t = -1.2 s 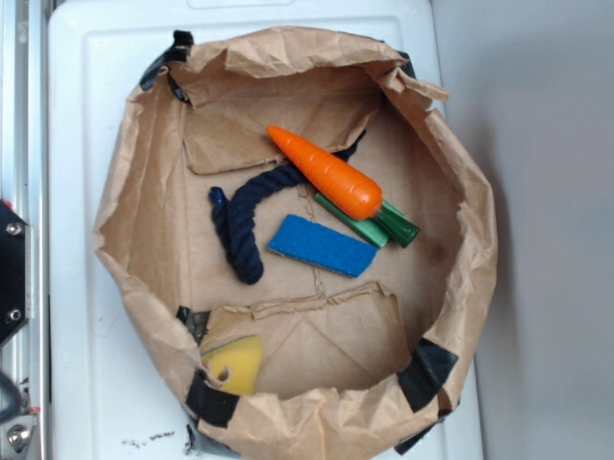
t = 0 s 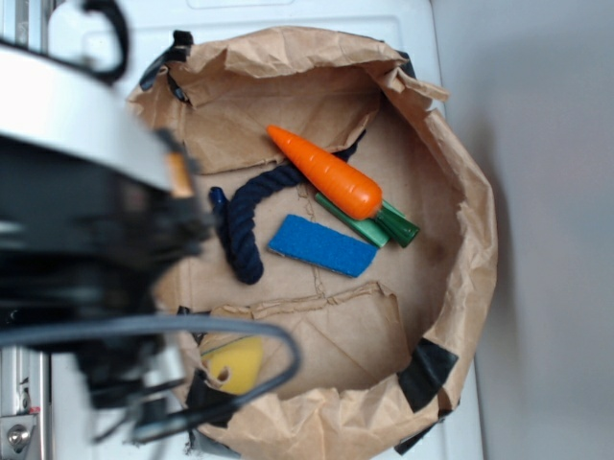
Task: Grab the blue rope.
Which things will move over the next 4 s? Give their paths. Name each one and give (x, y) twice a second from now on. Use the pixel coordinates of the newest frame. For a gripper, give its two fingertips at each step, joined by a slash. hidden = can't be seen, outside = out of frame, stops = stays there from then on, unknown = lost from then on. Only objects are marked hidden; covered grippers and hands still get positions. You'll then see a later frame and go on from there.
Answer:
orange toy carrot: (343, 186) (343, 186) (343, 186) (343, 186) (343, 186) (343, 186) (342, 188) (346, 185) (365, 172)
blue sponge: (322, 245) (322, 245) (322, 245) (322, 245) (322, 245) (322, 246) (321, 246) (329, 235) (336, 241)
robot's right gripper: (123, 257)/(142, 405) (203, 220)/(238, 331) (256, 205)/(293, 300) (257, 205)/(293, 300) (251, 217)/(296, 299) (234, 216)/(292, 283) (234, 228)/(276, 286) (248, 234)/(274, 265) (255, 250)/(278, 290)

